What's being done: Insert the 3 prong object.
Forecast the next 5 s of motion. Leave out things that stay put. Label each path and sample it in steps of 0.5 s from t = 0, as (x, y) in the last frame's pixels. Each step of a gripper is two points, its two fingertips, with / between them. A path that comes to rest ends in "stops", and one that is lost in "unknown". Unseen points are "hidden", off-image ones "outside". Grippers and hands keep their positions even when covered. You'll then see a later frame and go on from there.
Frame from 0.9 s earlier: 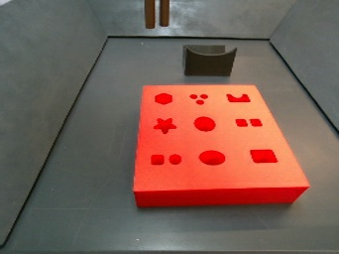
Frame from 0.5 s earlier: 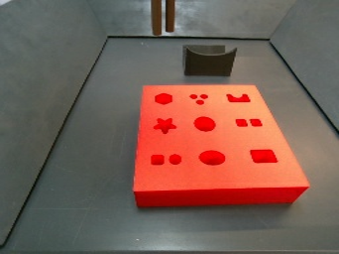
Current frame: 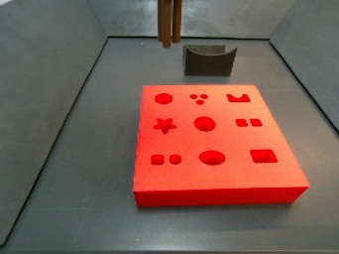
brown three-prong peg: (169, 10) (176, 24) (183, 38) (190, 52) (210, 53) (218, 48) (216, 60) (207, 57) (208, 60) (206, 64) (203, 73)
gripper: outside (182, 15)/(160, 20) (186, 24)/(166, 29) (201, 41)/(183, 45) (217, 42)/(201, 47) (234, 25)/(218, 32) (227, 47)/(211, 52) (217, 46)/(201, 52) (219, 49)/(203, 55) (216, 52)/(200, 58) (213, 64)/(197, 69)

